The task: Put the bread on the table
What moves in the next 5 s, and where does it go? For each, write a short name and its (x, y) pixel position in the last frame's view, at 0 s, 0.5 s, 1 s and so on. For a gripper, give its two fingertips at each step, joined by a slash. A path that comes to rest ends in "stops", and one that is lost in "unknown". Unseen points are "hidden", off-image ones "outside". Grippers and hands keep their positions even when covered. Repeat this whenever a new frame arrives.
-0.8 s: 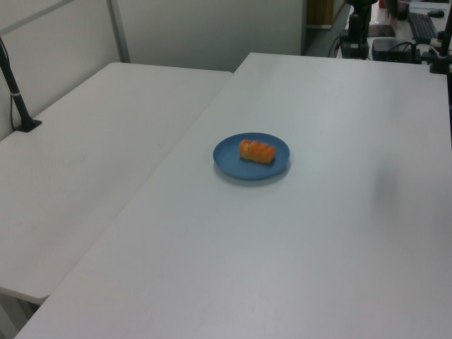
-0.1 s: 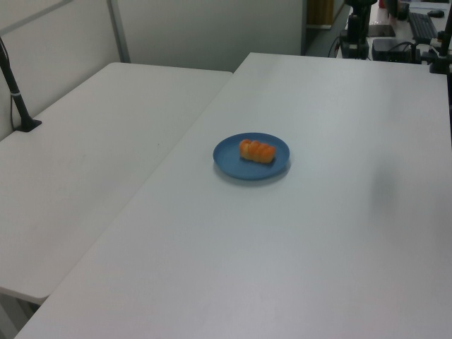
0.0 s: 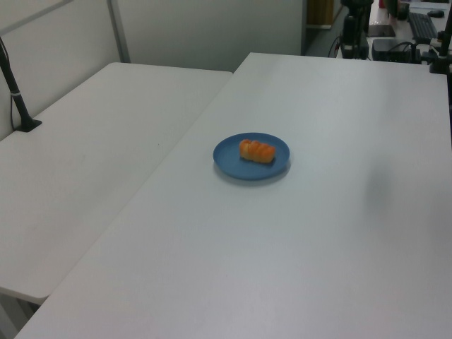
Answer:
orange bread roll: (257, 151) (257, 151) (257, 151) (257, 151) (257, 151) (255, 152) (253, 140) (258, 111) (278, 100) (316, 121) (352, 161)
gripper: (356, 45)/(348, 58) (311, 68)/(300, 80) (272, 108)/(259, 120) (258, 136)/(245, 149) (260, 145)/(249, 159) (255, 151)/(251, 156) (251, 141)/(248, 144) (258, 105)/(255, 108) (270, 100)/(267, 103) (318, 115)/(315, 119) (350, 159)/(349, 163)

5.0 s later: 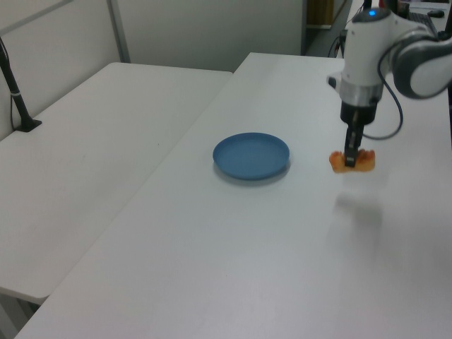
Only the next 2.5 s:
orange bread roll: (352, 162) (365, 188) (370, 198) stops
gripper: (350, 160)/(349, 165) (365, 191)/(364, 197) (370, 193)/(367, 210) (365, 174)/(360, 197) (349, 119)/(342, 140) (350, 55)/(342, 71)

